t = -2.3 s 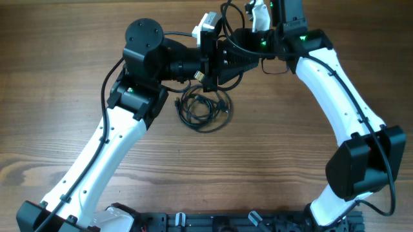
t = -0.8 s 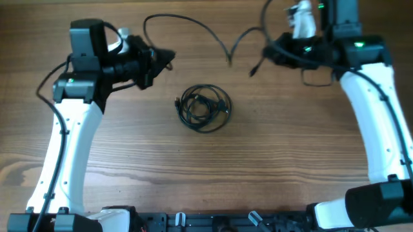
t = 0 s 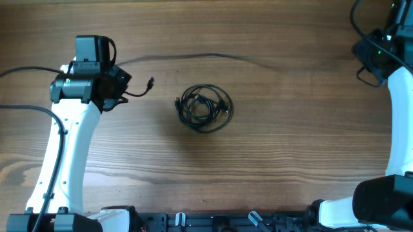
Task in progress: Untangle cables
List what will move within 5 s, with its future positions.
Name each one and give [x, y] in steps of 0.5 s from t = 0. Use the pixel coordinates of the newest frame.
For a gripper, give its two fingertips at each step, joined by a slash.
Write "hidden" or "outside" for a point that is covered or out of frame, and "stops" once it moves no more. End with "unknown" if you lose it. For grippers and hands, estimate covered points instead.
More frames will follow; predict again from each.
long thin black cable: [216, 61] [155, 56] [203, 38] [234, 34] [245, 39] [289, 29] [345, 19] hidden [365, 38] [368, 38] [367, 34]
robot's left gripper: [116, 86]/[116, 86] [129, 74]/[129, 74] [191, 38]/[191, 38] [223, 51]/[223, 51] [224, 61]/[228, 56] [176, 83]/[199, 60] [164, 90]/[189, 67] stops
robot's right gripper: [373, 56]/[373, 56] [349, 44]/[354, 49] [271, 30]/[291, 41] [262, 20]/[282, 27] [277, 30]/[277, 30] [307, 13]/[308, 14] outside/[391, 0] outside outside/[379, 26] [363, 39]/[378, 64] [353, 46]/[360, 58]

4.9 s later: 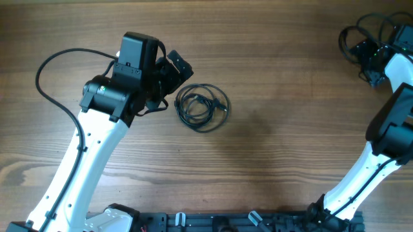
long thin black cable: [368, 36] [366, 29] stops
robot's left gripper: [164, 91]/[189, 67] [164, 90]/[189, 67] [164, 90]/[189, 67] [164, 90]/[189, 67] [164, 90]/[189, 67] [164, 90]/[189, 67] [164, 90]/[189, 67] [164, 90]/[189, 67] [164, 89]/[189, 66] [147, 113]/[174, 89] [163, 118]/[183, 102]
robot's right gripper: [354, 51]/[367, 73] [343, 16]/[349, 41] [358, 48]/[377, 73] [339, 54]/[357, 80] [280, 85]/[307, 98] [269, 107]/[300, 107] [274, 111]/[307, 109] [273, 109]/[305, 108] [272, 104]/[304, 103] [272, 99]/[304, 98] [268, 94]/[299, 96]

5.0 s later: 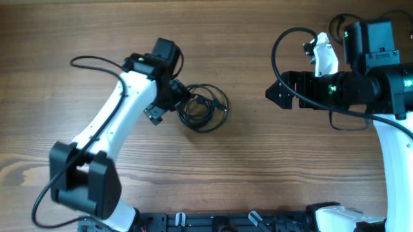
long thick black cable: [203, 108] [203, 108] [203, 108] [203, 108] [205, 104] [213, 92] [222, 79] [229, 65] [234, 49] [234, 41] [229, 40]
small coiled black cable: [197, 110] [197, 110] [197, 110] [197, 110] [198, 110] [198, 108] [199, 106] [203, 100] [207, 93] [208, 91] [212, 85]
robot's left gripper: [163, 118]/[183, 102] [176, 122]/[193, 110] [180, 125]/[189, 117] [182, 119]/[192, 111] [185, 121]/[192, 115] [188, 111]/[188, 111] [199, 82]/[199, 82] [212, 62]/[212, 62] [214, 45]/[214, 45] [218, 38]/[218, 38] [209, 45]/[209, 45]
robot's right gripper: [268, 94]/[299, 96] [267, 93]/[298, 96] [267, 93]/[298, 96] [267, 93]/[298, 96] [267, 93]/[298, 96] [268, 93]/[301, 96] [269, 91]/[301, 93] [274, 81]/[309, 86] [260, 80]/[289, 79] [236, 71]/[260, 60] [247, 40]/[247, 40]

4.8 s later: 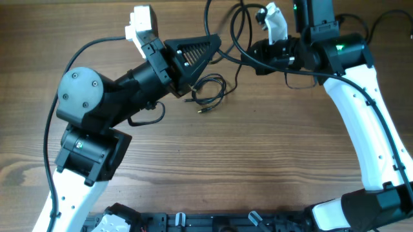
long thick black cable: [232, 39] [223, 43] [212, 43] [218, 42] [220, 45] [212, 58] [231, 55] [250, 53] [255, 51] [249, 49] [240, 61]
small coiled black cable: [208, 91] [216, 77] [229, 86] [229, 86] [230, 86] [230, 86] [230, 86] [230, 86] [232, 87] [237, 87] [239, 87]
robot's left gripper: [217, 41]/[217, 41] [204, 58]/[205, 57] [202, 62]/[203, 60] [192, 65]/[194, 63] [189, 78]/[214, 64] [176, 69]/[197, 58] [176, 73]/[177, 72] [150, 84]/[154, 81] [135, 85]/[144, 80] [142, 88]/[151, 82] [168, 82]/[190, 73]
robot's right gripper: [244, 56]/[244, 56] [257, 14]/[257, 14] [255, 12]/[256, 12] [265, 21]/[266, 21] [250, 25]/[250, 25] [235, 42]/[236, 42] [254, 41]/[254, 41] [311, 33]/[311, 34] [366, 32]/[367, 32] [342, 12]/[342, 12] outside

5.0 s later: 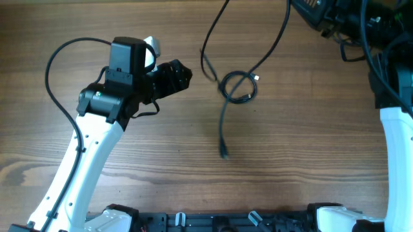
long thick black cable: [240, 61] [244, 63] [248, 66] [253, 68] [258, 71] [250, 70] [240, 61] [309, 52] [364, 57] [376, 71] [382, 79]
robot's left gripper: [168, 82]/[190, 73] [184, 95]/[199, 79] [191, 100]/[205, 84] [208, 104]/[225, 91] [213, 78]/[232, 66] [184, 75]/[185, 74] [138, 97]/[141, 93] [165, 48]/[167, 45] [170, 65]/[177, 56] stops

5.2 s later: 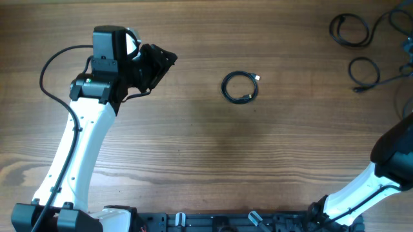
long thick black cable: [382, 81] [382, 81] [378, 81] [368, 81] [368, 81] [368, 80] [368, 77] stops
robot's left gripper: [168, 67]/[176, 57] [168, 70]/[176, 60] [167, 71]/[175, 59] [166, 71]/[175, 59] [164, 71]/[174, 58] [164, 73]/[174, 60] [165, 74]/[175, 60] [169, 75]/[182, 62] [162, 86]/[183, 64] [149, 99]/[172, 77] [149, 99]/[172, 77]
robot's right gripper: outside [393, 58]/outside [371, 76]/[372, 77] [348, 73]/[355, 78] outside outside outside outside outside [249, 71]/[277, 78] [232, 89]/[263, 90]

